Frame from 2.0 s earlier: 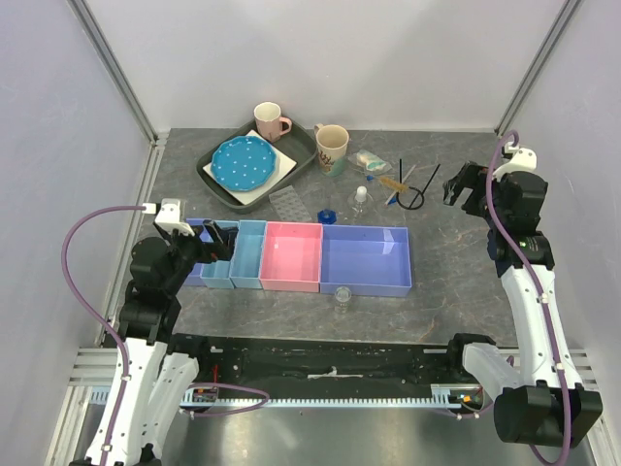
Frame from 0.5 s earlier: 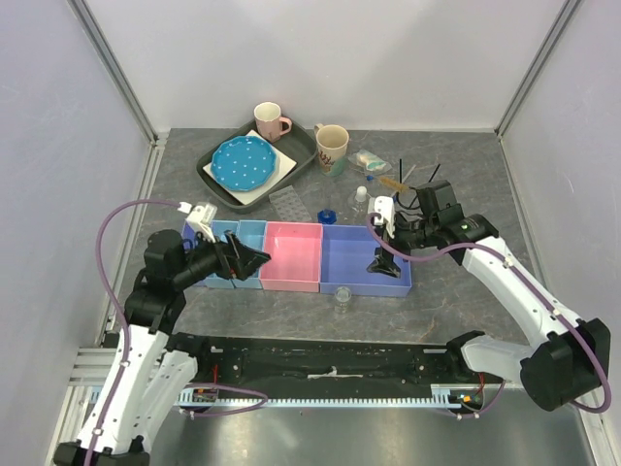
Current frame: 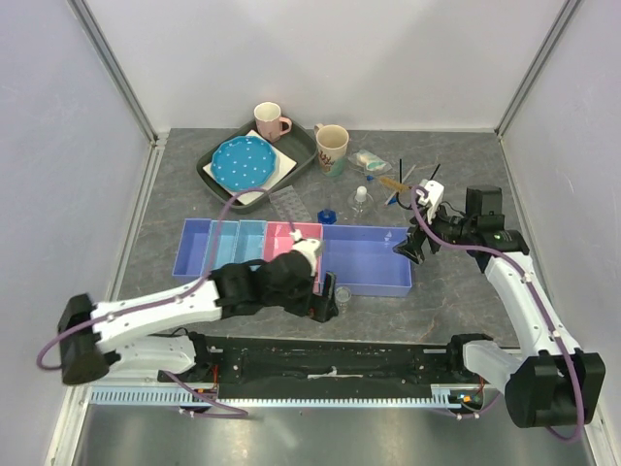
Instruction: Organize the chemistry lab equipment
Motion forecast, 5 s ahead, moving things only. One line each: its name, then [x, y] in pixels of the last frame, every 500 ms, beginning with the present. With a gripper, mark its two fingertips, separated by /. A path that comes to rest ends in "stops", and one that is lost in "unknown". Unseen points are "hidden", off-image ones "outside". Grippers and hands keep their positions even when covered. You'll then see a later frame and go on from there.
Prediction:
small clear glass jar: [343, 298] hidden hidden hidden hidden [343, 289] hidden hidden hidden [250, 249] [250, 249]
robot's left gripper: [306, 301]/[336, 311] [327, 295]/[359, 305] [330, 298]/[356, 307] [336, 300]/[353, 306] [347, 307]/[362, 315] [314, 257]/[330, 261] [245, 229]/[263, 229] [242, 244]/[258, 244] [239, 249]/[260, 249] [233, 243]/[263, 243] [225, 237]/[259, 239]

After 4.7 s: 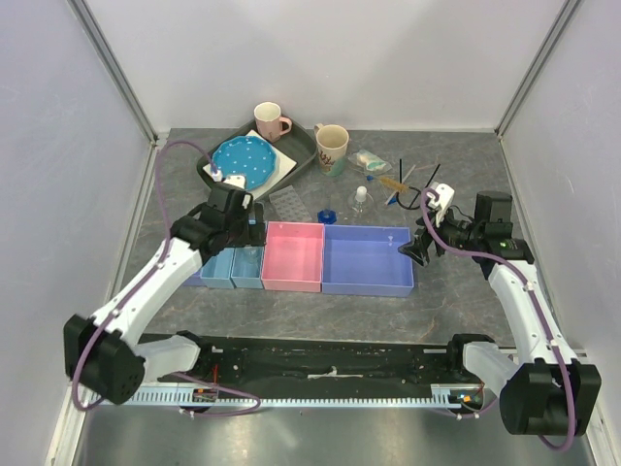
robot's left gripper: [229, 236]/[262, 236] [227, 243]/[259, 248] [231, 239]/[262, 246] [231, 239]/[263, 246] [232, 239]/[263, 246] [232, 239]/[263, 246] [232, 239]/[263, 246] [231, 239]/[263, 246] [226, 236]/[258, 243] [200, 233]/[236, 234] [188, 232]/[225, 230]
robot's right gripper: [399, 248]/[415, 222] [386, 246]/[398, 220] [364, 207]/[381, 186] [356, 201]/[378, 188] [349, 202]/[372, 191] [348, 207]/[372, 195] [353, 204]/[373, 194] [358, 197]/[378, 185] [352, 195]/[371, 176] [297, 264]/[303, 237] [289, 268]/[295, 243]

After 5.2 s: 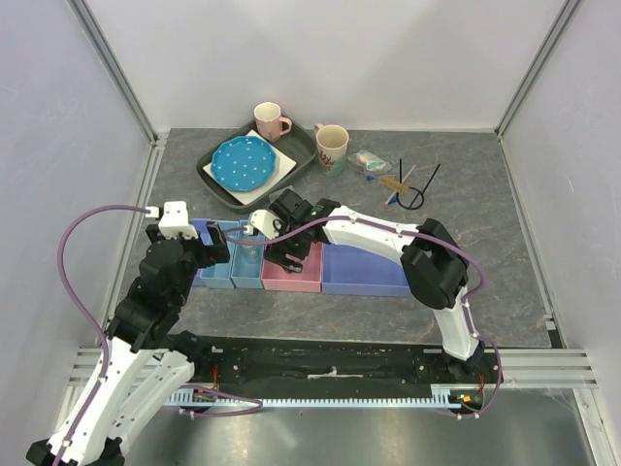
graduated cylinder with blue base: [327, 205] [327, 205] hidden hidden [327, 205] [327, 205] [327, 205] [327, 204] [326, 203] [320, 202] [300, 217]
robot's left gripper: [187, 232]/[224, 230] [186, 233]/[222, 230] [184, 232]/[221, 230] [188, 233]/[224, 232] [241, 236]/[271, 243] [298, 200]/[321, 205] [317, 182]/[337, 189] [320, 184]/[335, 190] [329, 186]/[333, 189] [322, 170]/[327, 172] [289, 192]/[295, 193]
robot's right gripper: [288, 268]/[294, 244] [284, 266]/[291, 242] [281, 265]/[288, 237] [278, 256]/[284, 226] [323, 226]/[332, 197] [383, 222]/[399, 203] [385, 216]/[399, 196] stops

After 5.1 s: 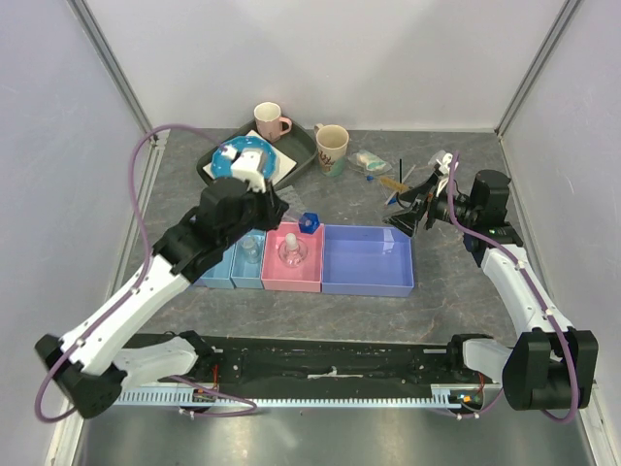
graduated cylinder with blue base: [296, 219] [299, 240] [295, 237] [297, 237] [296, 247] [298, 256] stops
robot's left gripper: [282, 202]/[287, 203] [278, 226]/[283, 226] [272, 229]/[276, 228] [274, 231]/[279, 229] [277, 240]/[282, 239] [262, 250]/[281, 244] [245, 238]/[275, 234] [227, 220]/[260, 223] [221, 223]/[255, 227] [214, 221]/[249, 225] [213, 221]/[248, 225]
robot's right gripper: [384, 218]/[398, 197] [384, 218]/[398, 197] [384, 219]/[397, 198] [384, 219]/[397, 198] [384, 219]/[397, 198] [384, 219]/[398, 199] [393, 224]/[407, 204] [383, 198]/[398, 172] [364, 179]/[378, 150] [360, 170]/[374, 142] [369, 174]/[379, 150]

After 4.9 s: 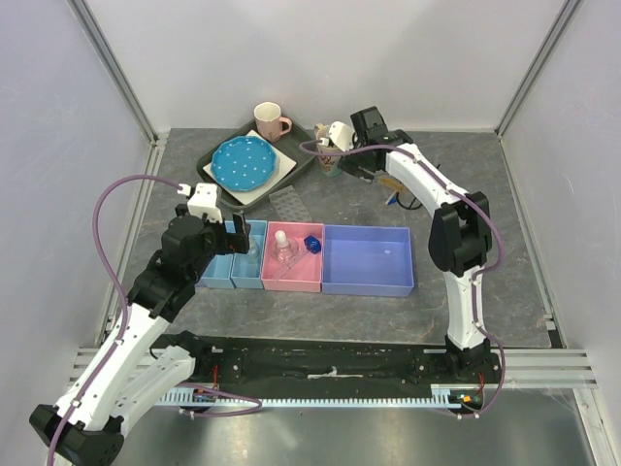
robot's right gripper: [367, 173]/[379, 148] [373, 177]/[380, 161] [376, 183]/[382, 171] [377, 183]/[381, 176] [377, 185]/[379, 182] [375, 187]/[378, 182] [375, 174]/[384, 160] [399, 208]/[414, 192] [402, 194]/[419, 183] [412, 195]/[419, 191] [424, 197]/[424, 197]

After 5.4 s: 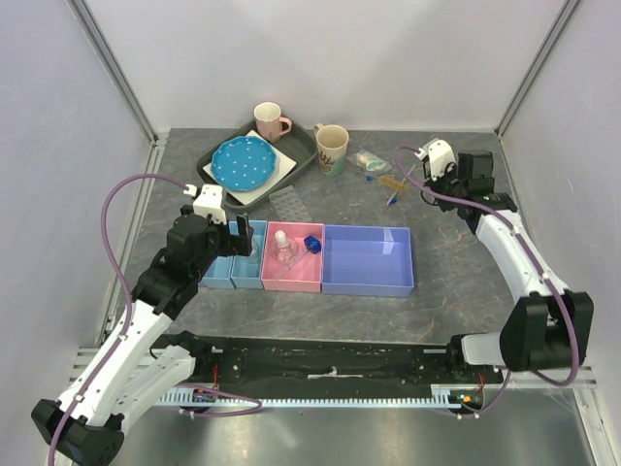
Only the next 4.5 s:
black wire tripod stand: [436, 185] [416, 210] [397, 235] [377, 260] stops
robot's left gripper: [217, 224]/[251, 228] [217, 224]/[251, 228] [218, 224]/[252, 228] [221, 224]/[255, 229] [255, 214]/[285, 211] [266, 209]/[295, 201] [276, 203]/[298, 199] [277, 207]/[298, 205] [266, 197]/[294, 196] [238, 208]/[268, 212]
robot's right gripper: [437, 192]/[437, 192] [394, 232]/[394, 232] [388, 264]/[388, 264] [385, 261]/[391, 228] [395, 221]/[413, 201] [399, 224]/[417, 208] [399, 230]/[416, 215] [400, 231]/[418, 216] [401, 224]/[420, 214] [378, 175]/[392, 163]

